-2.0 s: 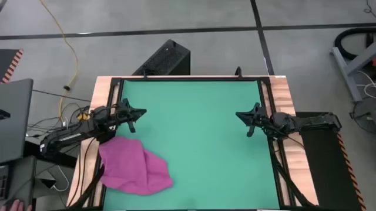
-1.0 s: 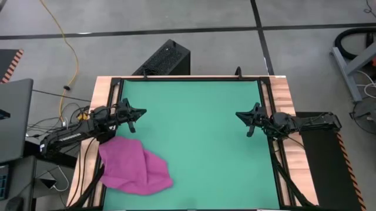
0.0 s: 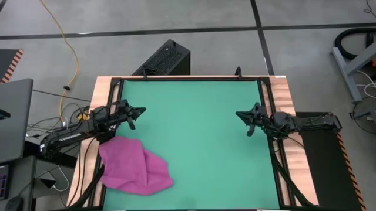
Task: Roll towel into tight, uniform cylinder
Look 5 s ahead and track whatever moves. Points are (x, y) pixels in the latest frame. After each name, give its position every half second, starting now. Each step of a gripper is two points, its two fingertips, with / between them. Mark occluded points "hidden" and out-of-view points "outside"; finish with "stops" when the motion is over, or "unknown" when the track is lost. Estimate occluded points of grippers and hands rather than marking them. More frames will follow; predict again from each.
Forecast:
magenta towel: (133, 166) (133, 166) (133, 166) (133, 166) (133, 166) (133, 166) (133, 166) (134, 166) (138, 162) (151, 156) (165, 155)
robot's left gripper: (145, 108)/(145, 108) (142, 116)/(141, 118) (138, 129)/(139, 132) (128, 135)/(129, 139) (130, 136)/(131, 139) (130, 138)/(131, 141) (134, 138)/(135, 142) (136, 137)/(137, 141) (141, 139)/(141, 143) (153, 137)/(153, 141) (145, 129)/(146, 133)
robot's right gripper: (235, 113)/(236, 112) (235, 120)/(235, 118) (231, 121)/(232, 118) (232, 124)/(232, 120) (217, 130)/(217, 127) (177, 150)/(178, 148) (165, 166)/(166, 163) (162, 167)/(164, 162) (166, 156)/(166, 155) (199, 137)/(199, 137) (207, 144)/(207, 144)

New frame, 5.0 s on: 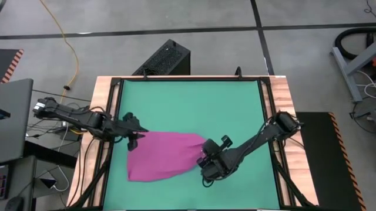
robot's left gripper: (145, 130)/(146, 135) (138, 125)/(141, 129) (139, 131)/(141, 135) (151, 135)/(152, 139) (141, 126)/(143, 129) (137, 126)/(139, 129) (136, 127)/(140, 131) (134, 129)/(137, 132) (136, 130)/(140, 133) (139, 131)/(142, 134) (145, 132)/(145, 132)
robot's right gripper: (207, 144)/(207, 144) (207, 148)/(207, 148) (207, 148)/(207, 148) (208, 150)/(208, 150) (210, 156)/(210, 156) stops

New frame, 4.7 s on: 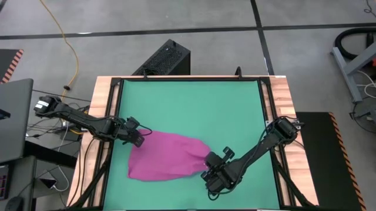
magenta towel: (167, 155) (172, 146) (179, 127) (186, 113) (187, 123) (186, 125) (186, 127) stops
robot's left gripper: (140, 132)/(141, 133) (150, 130)/(150, 130) (149, 101)/(149, 101) (152, 120)/(152, 120) (149, 140)/(149, 140) (149, 143)/(149, 143) (148, 146)/(148, 146) (148, 146)/(148, 146) (148, 146)/(148, 146) (150, 147)/(150, 147) (152, 143)/(152, 143)
robot's right gripper: (210, 159)/(210, 159) (209, 152)/(209, 151) (212, 113)/(212, 112) (209, 128)/(209, 127) (214, 160)/(217, 158) (216, 156)/(221, 151) (217, 151)/(220, 145) (214, 145)/(216, 138) (212, 150)/(213, 145) (212, 146)/(212, 146) (213, 146)/(214, 143)

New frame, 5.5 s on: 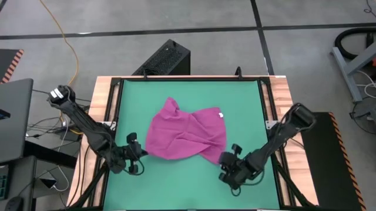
magenta towel: (186, 132) (186, 132) (186, 132) (186, 132) (188, 128) (185, 115) (180, 96) (176, 82) (186, 107) (192, 125) (193, 129)
robot's left gripper: (149, 154)/(149, 154) (150, 155)/(150, 155) (149, 155)/(149, 155) (152, 154)/(152, 154) (152, 137)/(152, 137) (145, 105)/(145, 105) (137, 74)/(137, 74) (127, 72)/(127, 72) (139, 112)/(139, 112) (148, 149)/(148, 149) (149, 130)/(149, 130)
robot's right gripper: (217, 162)/(219, 158) (222, 157)/(227, 153) (221, 157)/(226, 152) (223, 157)/(223, 157) (227, 140)/(227, 140) (220, 105)/(220, 105) (227, 64)/(227, 64) (228, 67)/(228, 67) (223, 127)/(223, 127) (239, 157)/(239, 157) (231, 136)/(231, 136)

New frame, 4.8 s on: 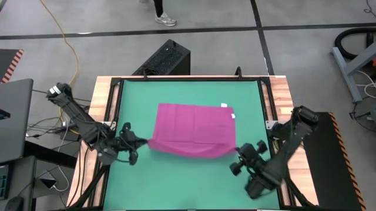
robot's left gripper: (149, 140)/(149, 140) (149, 122)/(149, 122) (151, 116)/(151, 116) (156, 113)/(156, 113) (157, 113)/(157, 113) (156, 112)/(157, 114) (159, 120)/(161, 125) (165, 138)/(165, 144) (168, 139)/(169, 144) stops
robot's right gripper: (236, 148)/(236, 148) (229, 122)/(229, 122) (230, 119)/(230, 119) (233, 116)/(233, 116) (233, 115)/(233, 115) (231, 114)/(235, 112) (224, 118)/(229, 114) (228, 148)/(232, 143) (217, 146)/(221, 140) (214, 143)/(217, 138) (215, 142)/(218, 137)

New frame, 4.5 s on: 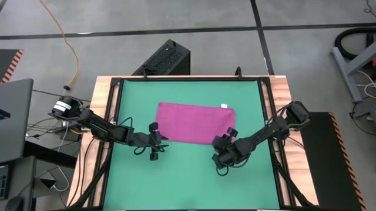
robot's left gripper: (169, 139)/(169, 145) (168, 139)/(169, 145) (168, 143)/(167, 149) (168, 143)/(167, 149) (167, 143)/(166, 149) (162, 139)/(162, 144) (159, 135)/(159, 140) (156, 136)/(156, 139) (154, 134)/(154, 134) stops
robot's right gripper: (214, 143)/(217, 138) (215, 142)/(218, 137) (223, 154)/(225, 148) (228, 146)/(230, 143) (227, 145)/(227, 145) (228, 150)/(228, 149) (228, 150)/(228, 149) (227, 151)/(227, 151) (222, 162)/(222, 161) (217, 137)/(217, 137) (224, 127)/(224, 127)

